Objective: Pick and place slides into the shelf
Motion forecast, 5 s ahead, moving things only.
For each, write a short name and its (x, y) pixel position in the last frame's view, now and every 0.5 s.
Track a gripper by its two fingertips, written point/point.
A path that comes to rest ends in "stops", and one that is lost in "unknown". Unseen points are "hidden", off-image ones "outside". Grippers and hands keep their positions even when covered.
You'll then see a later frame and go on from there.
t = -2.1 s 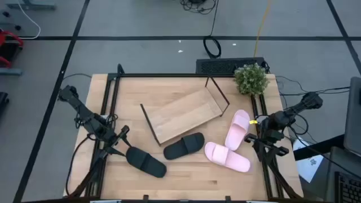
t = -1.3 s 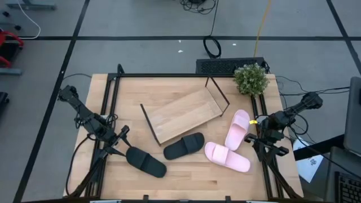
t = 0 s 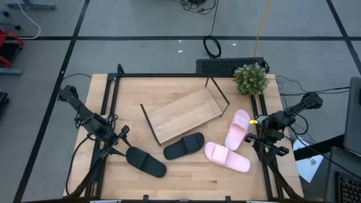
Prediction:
robot's left gripper: (132, 150)/(125, 157) (131, 149)/(125, 157) (131, 149)/(125, 157) (132, 147)/(126, 155) (129, 139)/(123, 148) (128, 137)/(123, 146) (127, 131)/(121, 140) (129, 138)/(122, 147) (145, 171)/(142, 184) (150, 178)/(153, 188) (145, 171)/(151, 177)
robot's right gripper: (266, 165)/(259, 162) (266, 165)/(259, 162) (266, 165)/(259, 162) (266, 165)/(259, 162) (258, 157)/(253, 152) (256, 155)/(252, 150) (262, 155)/(258, 150) (256, 165)/(252, 160) (263, 177)/(257, 172) (255, 175)/(250, 169) (237, 165)/(234, 159)

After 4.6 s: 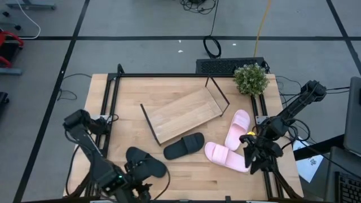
black slide sandal: (146, 162) (146, 162) (146, 162) (146, 162) (146, 162) (146, 162) (146, 162) (148, 167) (152, 175) (176, 167) (180, 137)
robot's left gripper: (148, 177)/(152, 186) (143, 170)/(149, 176) (142, 166)/(149, 171) (140, 163)/(147, 168) (139, 159)/(146, 163) (134, 159)/(142, 163) (136, 160)/(142, 163) (139, 161)/(140, 161) (145, 171)/(145, 171) (177, 158)/(177, 158) (178, 114)/(178, 114)
robot's right gripper: (250, 173)/(246, 167) (236, 165)/(233, 159) (235, 166)/(232, 159) (235, 166)/(231, 160) (234, 166)/(231, 160) (234, 166)/(231, 160) (234, 166)/(231, 160) (234, 166)/(231, 160) (234, 166)/(231, 160) (235, 166)/(232, 159) (232, 162)/(230, 155)

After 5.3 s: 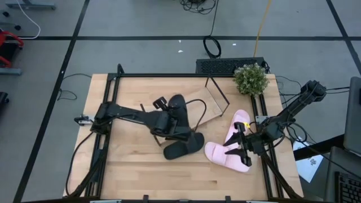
black slide sandal: (179, 117) (171, 113) (163, 118) (164, 121) (165, 122) (165, 123) (165, 122) (164, 122) stops
robot's left gripper: (175, 108)/(175, 108) (166, 104)/(166, 104) (156, 109)/(156, 109) (158, 112)/(158, 112) (159, 114)/(159, 114) (160, 116)/(160, 116) (159, 114)/(159, 114) (159, 113)/(159, 113) (158, 114)/(158, 114) (157, 116)/(157, 116) (156, 117)/(157, 117)
robot's right gripper: (225, 153)/(224, 147) (222, 146)/(221, 139) stops

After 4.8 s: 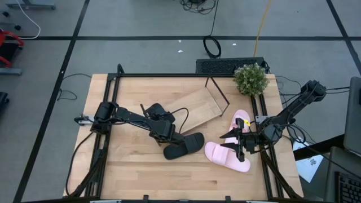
robot's left gripper: (157, 117)/(157, 117) (156, 117)/(157, 118) (155, 117)/(157, 119) (155, 118)/(157, 120) (155, 118)/(156, 120) (157, 119)/(158, 121) (156, 117)/(159, 121) (157, 117)/(161, 122) (168, 120)/(172, 125) (191, 147)/(192, 155) (189, 148)/(187, 154)

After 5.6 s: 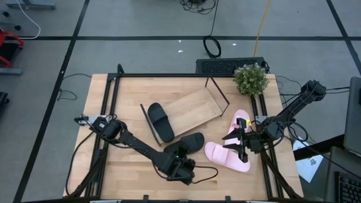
black slide sandal: (184, 146) (184, 147) (185, 147) (190, 152) (196, 145) (196, 116) (187, 109) (183, 100) (182, 96) (184, 106) (187, 116)
robot's left gripper: (190, 146)/(187, 151) (190, 144)/(187, 149) (192, 147)/(190, 151) (192, 151)/(192, 151) (198, 149)/(198, 149) (196, 116)/(196, 116) (185, 102)/(185, 102) (182, 94)/(182, 94) (176, 84)/(176, 84) (183, 97)/(183, 97) (186, 110)/(186, 110)
robot's right gripper: (223, 146)/(223, 140) (223, 146)/(223, 140) (223, 146)/(223, 140) (223, 146)/(223, 140) (223, 146)/(223, 140) (225, 136)/(226, 129) (228, 114)/(232, 108) (229, 112)/(233, 107) (229, 110)/(233, 104) (228, 109)/(232, 104) (221, 124)/(223, 118)

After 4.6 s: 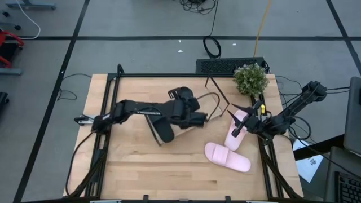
black slide sandal: (184, 108) (188, 118) (188, 122) (188, 121) (188, 120) (188, 119) (187, 118) (187, 117) (187, 118) (189, 120) (191, 121)
robot's left gripper: (184, 100)/(184, 100) (186, 113)/(186, 113) (186, 117)/(186, 117) (187, 113)/(187, 113) (187, 113)/(187, 113) (187, 114)/(187, 114) (188, 114)/(188, 114) (188, 115)/(188, 115) stops
robot's right gripper: (228, 110)/(231, 105) (221, 125)/(223, 119) (210, 132)/(211, 126) (204, 138)/(204, 132) (198, 136)/(198, 129) (196, 135)/(197, 128) (196, 135)/(196, 128) (189, 134)/(189, 128) (187, 132)/(187, 130) (189, 132)/(189, 131) (190, 134)/(190, 134)

